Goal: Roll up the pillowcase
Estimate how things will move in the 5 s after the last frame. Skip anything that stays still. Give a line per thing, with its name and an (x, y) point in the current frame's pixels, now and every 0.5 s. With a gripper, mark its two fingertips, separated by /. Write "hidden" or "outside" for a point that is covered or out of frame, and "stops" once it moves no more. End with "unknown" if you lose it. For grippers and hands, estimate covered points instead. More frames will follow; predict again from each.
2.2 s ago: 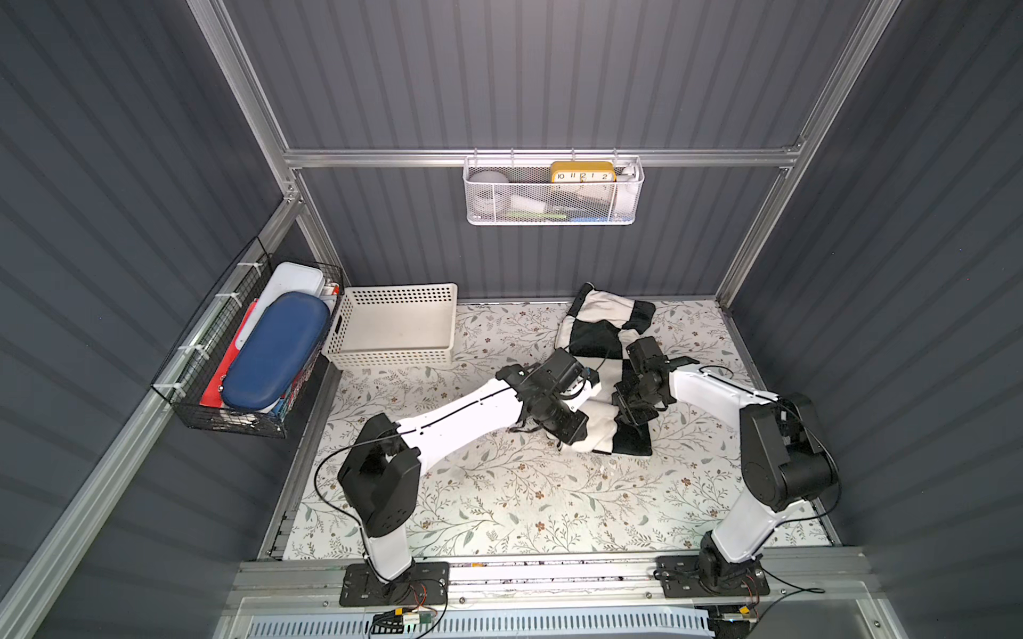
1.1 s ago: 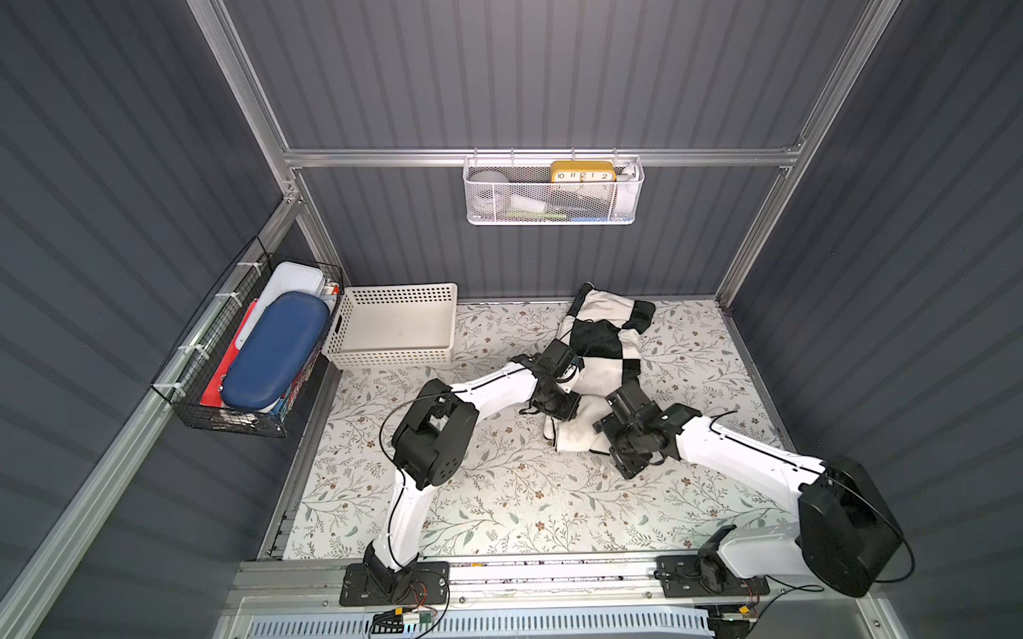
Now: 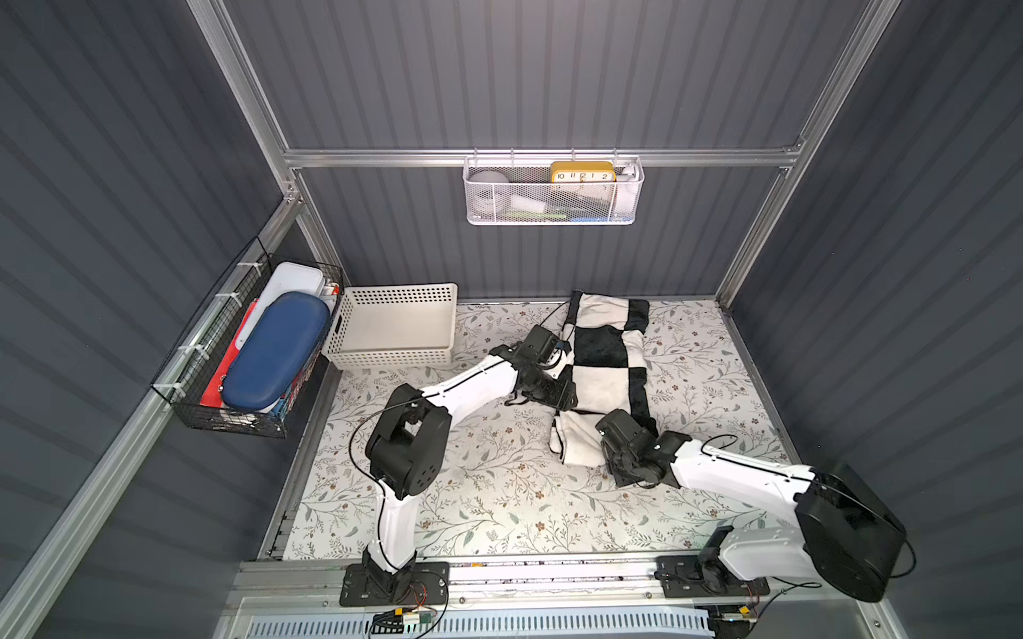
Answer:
black and white checkered pillowcase: (606, 383) (609, 393) (609, 384) (609, 379) (608, 376) (607, 373) (607, 372) (607, 372) (607, 373) (608, 383) (609, 408)
robot's left gripper: (555, 397)/(575, 404) (564, 402)/(582, 409) (563, 413)/(581, 421) (549, 390)/(570, 398) (570, 382)/(588, 391) (569, 405)/(581, 409) (574, 393)/(586, 398) (565, 384)/(580, 389) (555, 381)/(570, 385) (551, 378)/(567, 382) (558, 387)/(573, 391)
robot's right gripper: (609, 455)/(610, 458) (624, 461)/(625, 464) (617, 423)/(621, 430) (604, 404)/(612, 418) (598, 384)/(610, 404) (602, 383)/(614, 404) (613, 379)/(625, 406) (613, 406)/(622, 436) (607, 412)/(614, 436) (614, 433)/(615, 438) (625, 457)/(629, 466)

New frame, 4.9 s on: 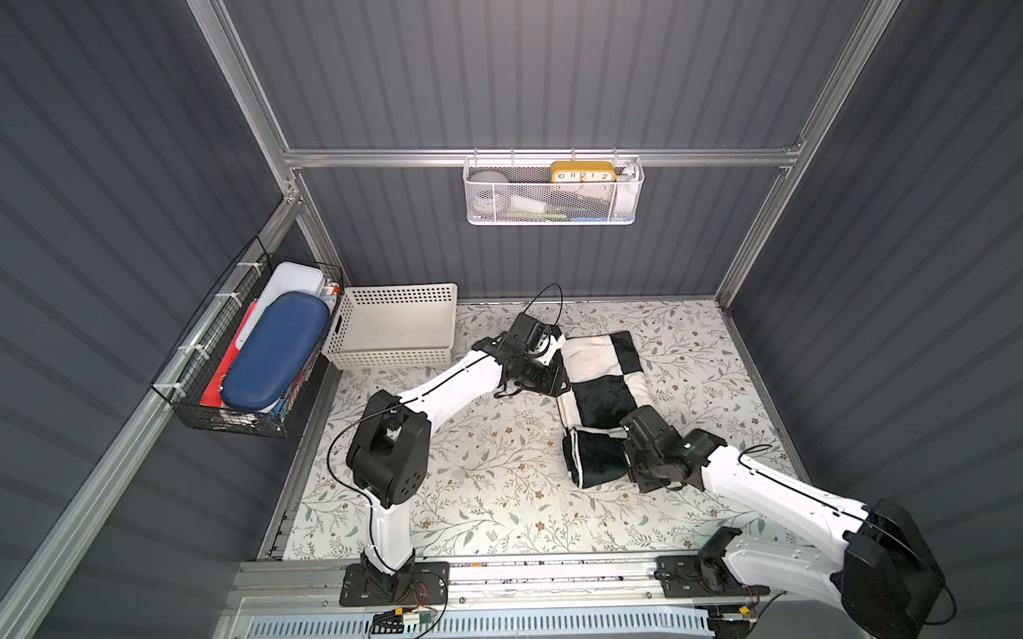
black and white checkered pillowcase: (609, 409) (611, 405) (614, 401) (610, 392) (606, 386) stops
robot's left gripper: (554, 384)/(569, 388) (579, 409)/(591, 414) (575, 419)/(587, 423) (536, 396)/(557, 399) (536, 382)/(557, 384) (575, 367)/(589, 371) (581, 395)/(581, 395) stops
robot's right gripper: (627, 461)/(630, 467) (618, 434)/(624, 445) (614, 406)/(624, 424) (611, 395)/(622, 414) (601, 373)/(613, 396) (599, 366)/(610, 388) (600, 366)/(609, 387) (611, 342)/(622, 368) (605, 410)/(622, 442) (602, 399)/(618, 431) (604, 394)/(615, 419)

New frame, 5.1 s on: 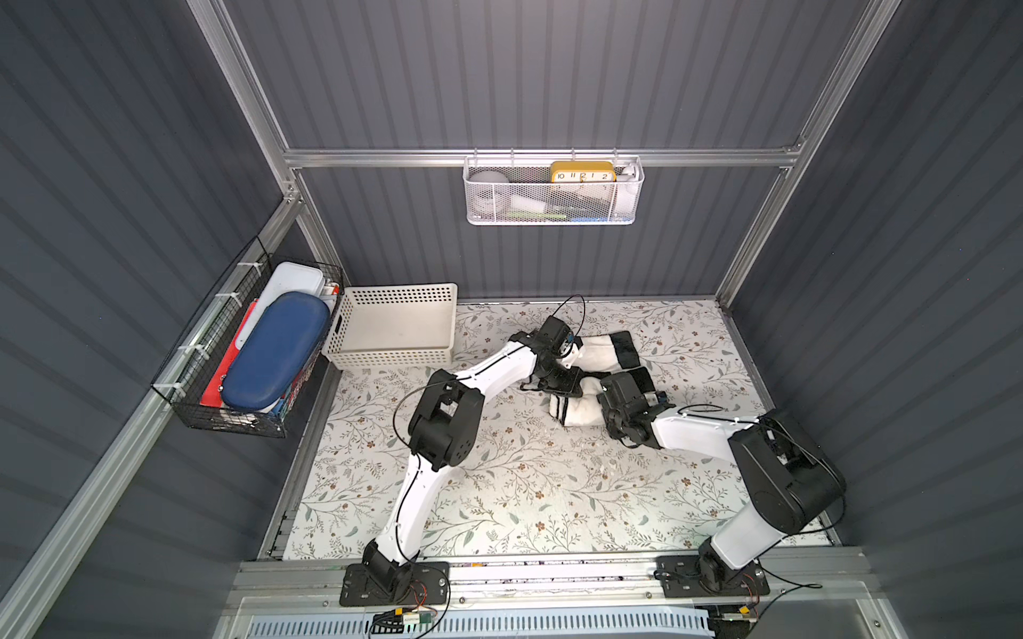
black and white checkered pillowcase: (606, 383) (606, 395) (611, 422) (609, 416) (603, 410) (598, 403) (592, 395) (587, 388) (579, 385) stops
robot's left gripper: (580, 395)/(580, 395) (572, 389)/(586, 391) (569, 397)/(582, 399) (576, 408)/(587, 412) (560, 414)/(569, 416) (559, 403)/(573, 406) (551, 410)/(562, 412) (539, 401)/(565, 400) (523, 372)/(548, 370) (564, 351)/(564, 351) (563, 389)/(563, 389)
robot's right gripper: (605, 397)/(613, 417) (609, 416)/(610, 420) (624, 450)/(627, 454) (615, 427)/(618, 432) (603, 407)/(612, 417) (595, 388)/(606, 404) (586, 361)/(598, 382) (574, 357)/(584, 377) (567, 346)/(577, 367) stops

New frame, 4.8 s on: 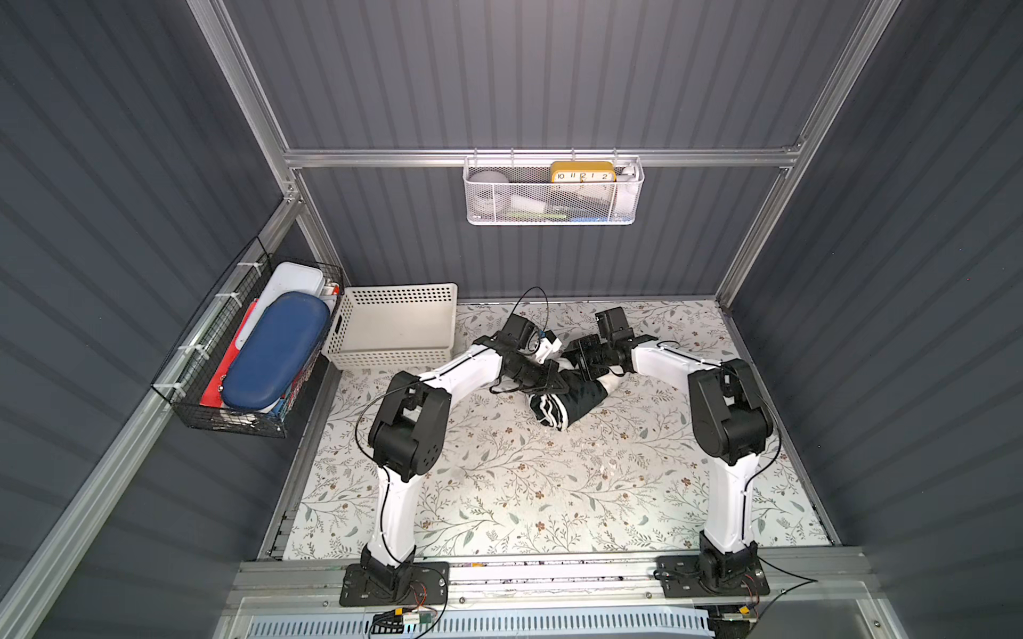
black and white checkered pillowcase: (577, 388) (578, 385) (579, 383) (577, 383) (574, 386) (569, 386) (564, 385) (564, 385) (563, 385) (566, 393) (558, 375)
robot's left gripper: (566, 390)/(566, 390) (561, 395)/(561, 395) (562, 396)/(562, 396) (562, 396)/(562, 396) (562, 402)/(562, 402) (572, 418)/(572, 418) (530, 337)/(548, 338) (528, 373)/(552, 375) (550, 386)/(560, 385) (557, 396)/(559, 396) (547, 381)/(549, 380)
robot's right gripper: (566, 352)/(573, 371) (568, 350)/(575, 370) (601, 329)/(609, 345) (584, 376)/(584, 376) (582, 379)/(582, 379) (563, 375)/(563, 375) (565, 374)/(565, 374) (563, 371)/(566, 373) (562, 370)/(565, 372) (566, 355)/(574, 364) (613, 341)/(620, 351)

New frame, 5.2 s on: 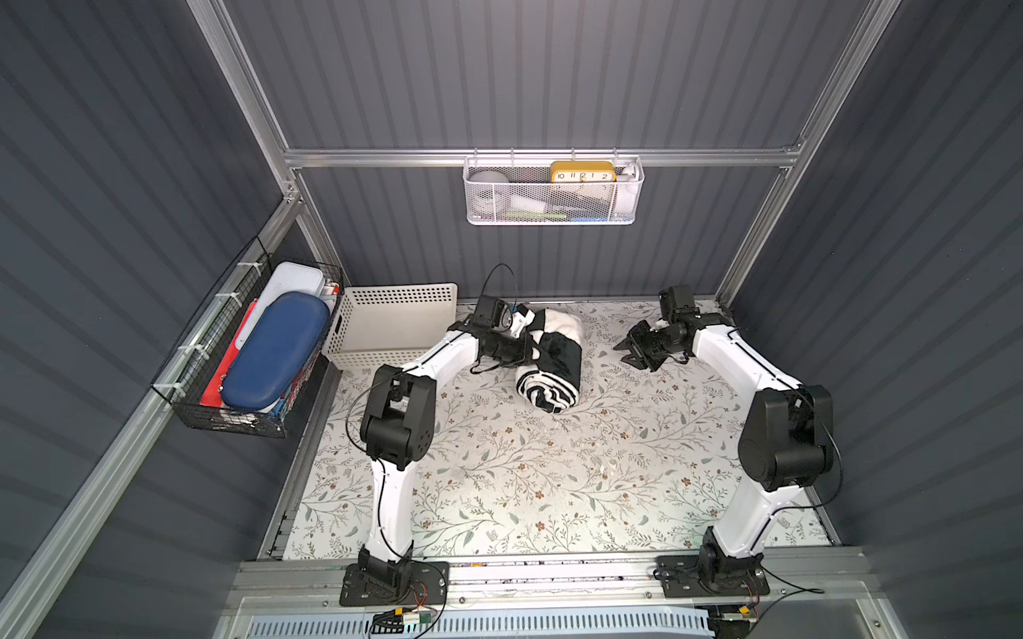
black and white checkered pillowcase: (551, 361) (504, 305) (467, 306) (433, 308) (412, 310) stops
robot's left gripper: (545, 359)/(547, 358) (494, 307)/(498, 306) (431, 302)/(435, 301) (422, 303)/(425, 303) (405, 315)/(416, 315) (392, 309)/(427, 308) (420, 296)/(461, 294) (409, 345)/(448, 347) (394, 384)/(432, 382) (396, 371)/(434, 371) (396, 371)/(434, 371)
robot's right gripper: (615, 349)/(621, 358) (613, 358)/(620, 367) (609, 365)/(615, 373) (606, 374)/(612, 382) (604, 370)/(610, 378) (602, 367)/(611, 379) (605, 351)/(627, 375) (643, 318)/(680, 329) (666, 356)/(703, 365) (651, 391)/(683, 395) (647, 383)/(680, 382)

